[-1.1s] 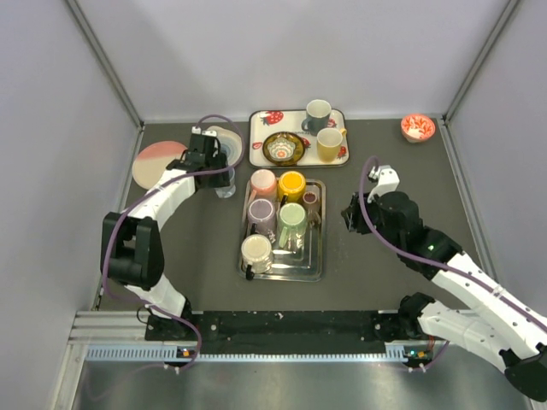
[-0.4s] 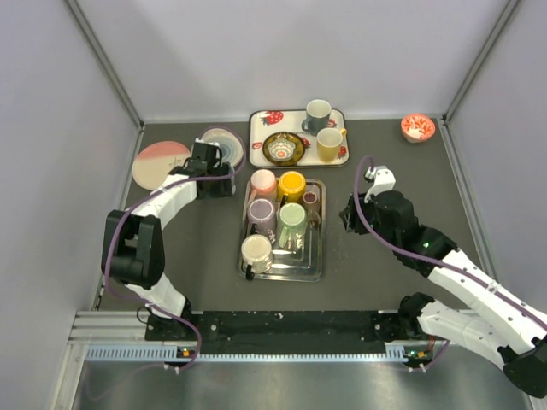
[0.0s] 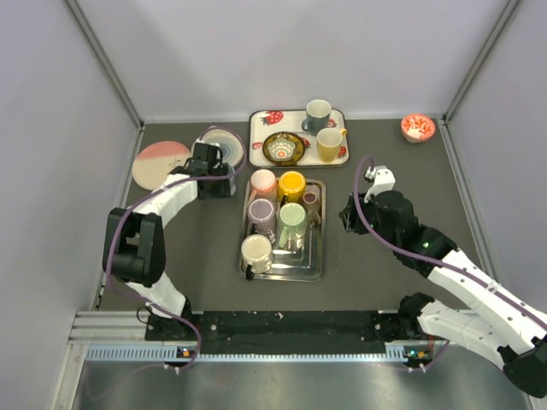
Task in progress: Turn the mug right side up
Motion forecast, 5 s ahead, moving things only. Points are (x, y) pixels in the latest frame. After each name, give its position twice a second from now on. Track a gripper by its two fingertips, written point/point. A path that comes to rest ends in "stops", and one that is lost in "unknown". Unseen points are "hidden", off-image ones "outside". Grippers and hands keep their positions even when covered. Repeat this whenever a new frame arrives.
light blue footed mug: (223, 180) (223, 179) (222, 178) (231, 174) (265, 173) (295, 177) (305, 184) (307, 184) (304, 184) (301, 182) (303, 191)
robot's left gripper: (213, 196)/(227, 195) (214, 190)/(226, 188) (218, 189)/(221, 188) (216, 190)/(219, 189) (257, 192)/(259, 191) (283, 196)/(284, 196) (293, 203)/(294, 203) (297, 205)/(298, 205) (297, 210)/(297, 210) (295, 206)/(296, 206) (292, 220)/(294, 221)
robot's right gripper: (341, 213)/(354, 210) (341, 214)/(353, 212) (340, 216)/(352, 214) (331, 218)/(343, 216) (307, 223)/(315, 219) (305, 219)/(305, 217) (302, 212)/(304, 209) (305, 204)/(306, 202) (304, 204)/(304, 201) (300, 199)/(300, 199) (303, 209)/(303, 209)

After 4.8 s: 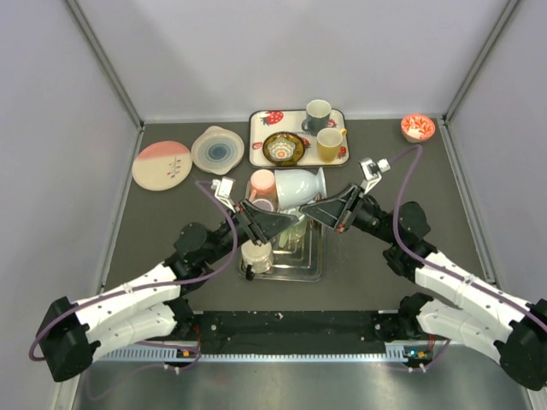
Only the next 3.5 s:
light blue footed mug: (298, 188) (313, 196) (320, 223) (315, 244) (306, 249) (298, 250) stops
robot's left gripper: (296, 216)/(296, 217) (273, 218)/(277, 219) (222, 215)/(233, 212) (215, 223)/(228, 219) (215, 227)/(228, 223) (214, 229)/(228, 226) (211, 232)/(226, 228) (213, 226)/(241, 220)
robot's right gripper: (301, 206)/(301, 206) (311, 215)/(312, 214) (335, 236)/(335, 236) (326, 256)/(327, 256) (316, 262)/(317, 261) (308, 261)/(309, 260) (307, 265)/(317, 259) (340, 219)/(367, 213)

